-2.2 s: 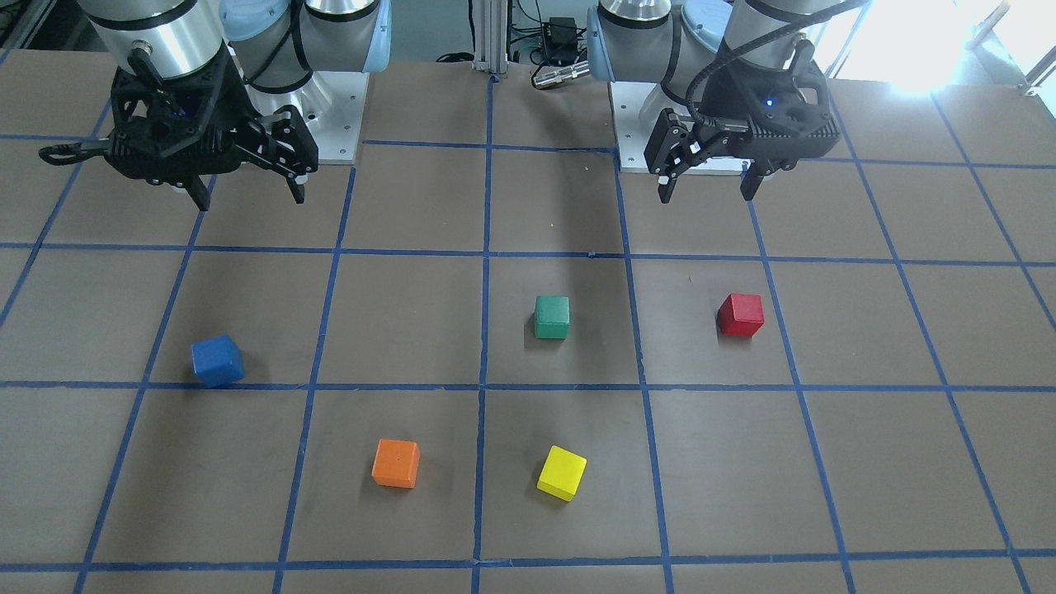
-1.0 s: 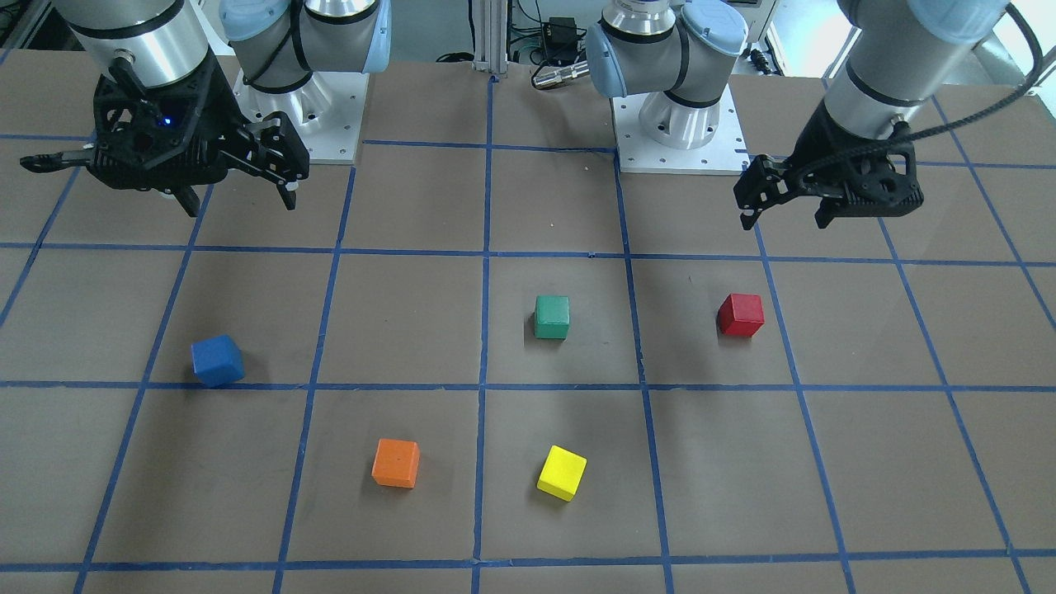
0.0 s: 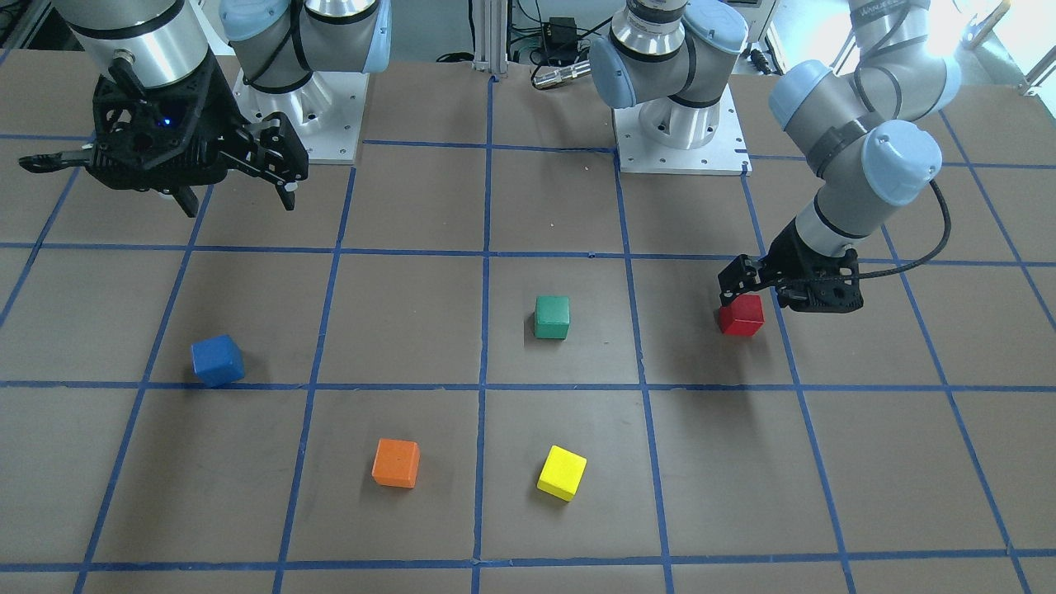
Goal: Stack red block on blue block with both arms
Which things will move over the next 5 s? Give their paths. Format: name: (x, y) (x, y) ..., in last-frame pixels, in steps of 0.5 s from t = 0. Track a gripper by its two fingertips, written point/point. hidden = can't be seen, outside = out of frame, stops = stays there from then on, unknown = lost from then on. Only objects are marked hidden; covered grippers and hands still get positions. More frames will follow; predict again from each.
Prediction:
red block: (741, 315) (741, 315) (747, 317) (700, 326) (608, 340) (515, 354) (483, 350) (463, 342) (442, 335) stops
robot's left gripper: (778, 301)/(726, 300) (774, 308)/(723, 307) (768, 307)/(727, 307) (769, 322)/(736, 320) (683, 340)/(645, 338) (538, 348)/(499, 346) (473, 343)/(437, 342) (463, 330)/(426, 329) (497, 327)/(434, 327) (632, 308)/(559, 309) (775, 240)/(695, 238)
robot's right gripper: (289, 205)/(200, 211) (289, 205)/(200, 211) (289, 205)/(199, 211) (289, 205)/(200, 211) (288, 204)/(199, 210) (284, 204)/(195, 209) (280, 204)/(191, 209) (280, 204)/(191, 208) (284, 204)/(195, 208) (321, 221)/(242, 214) (405, 254)/(337, 248)

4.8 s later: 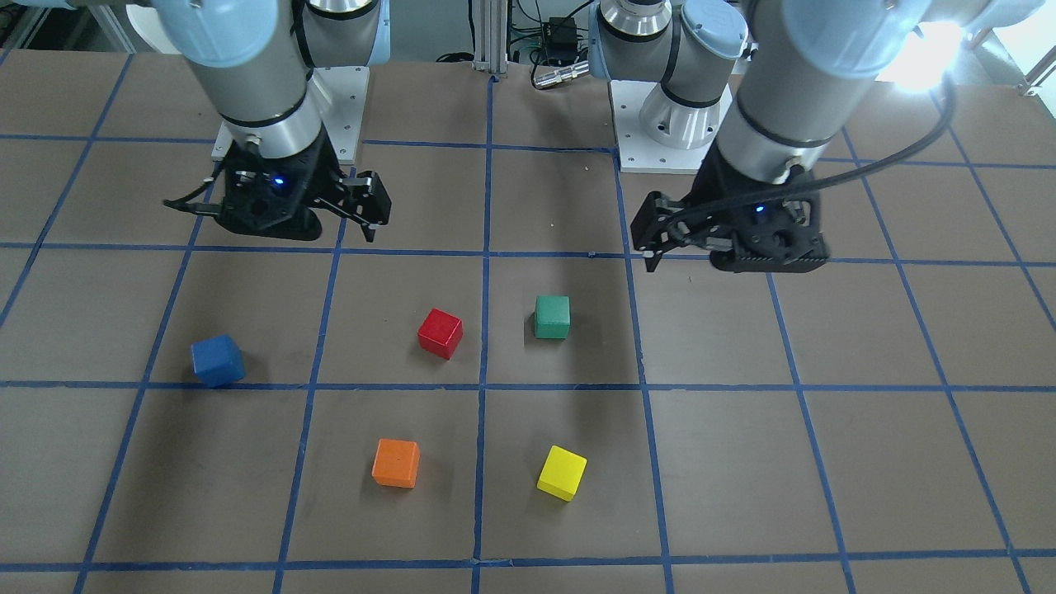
red block: (439, 333) (439, 333) (439, 333) (439, 333) (439, 333) (424, 329) (407, 325) (309, 316) (197, 310) (190, 338) (196, 346)
robot's left gripper: (722, 269)/(645, 269) (780, 227)/(702, 225) (755, 239)/(683, 237) (748, 239)/(676, 237) (736, 246)/(666, 243) (734, 257)/(663, 254) stops
robot's right gripper: (365, 235)/(292, 228) (437, 276)/(373, 267) (459, 299)/(401, 285) (466, 330)/(412, 313) (468, 340)/(416, 322) (457, 342)/(424, 330) (435, 331)/(401, 322) (329, 305)/(290, 304) (214, 309)/(172, 314) (205, 337)/(164, 345) (214, 340)/(174, 351)

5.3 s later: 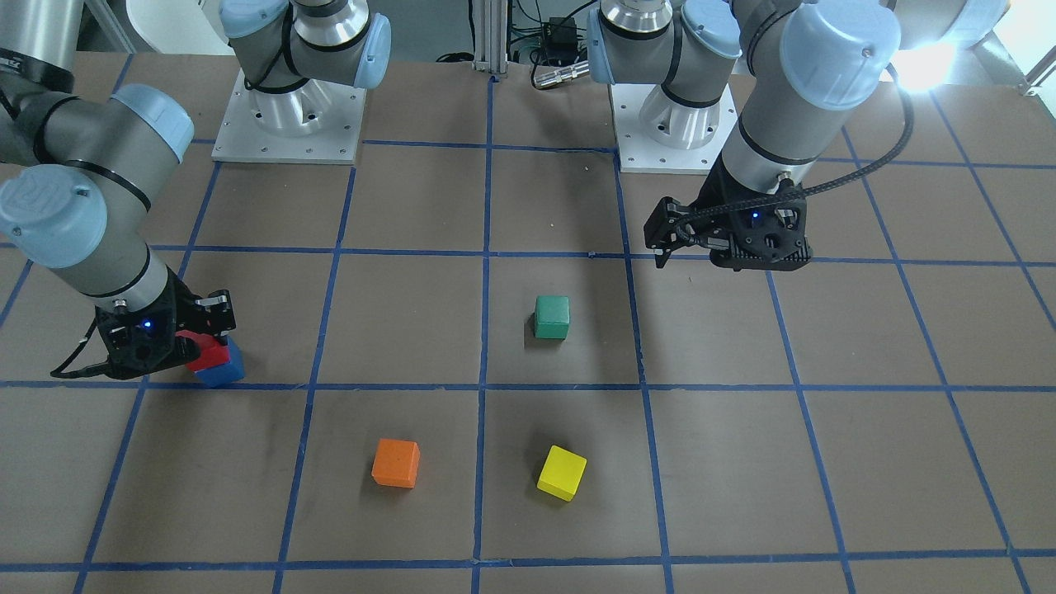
robot's right gripper: (221, 341)/(181, 352) (225, 341)/(185, 352) (224, 342)/(184, 353) (223, 347)/(183, 358) (223, 347)/(183, 358) (225, 344)/(184, 355) (223, 337)/(159, 353) (197, 308)/(115, 320) (282, 243)/(195, 243) (313, 232)/(227, 231) (335, 232)/(251, 232)

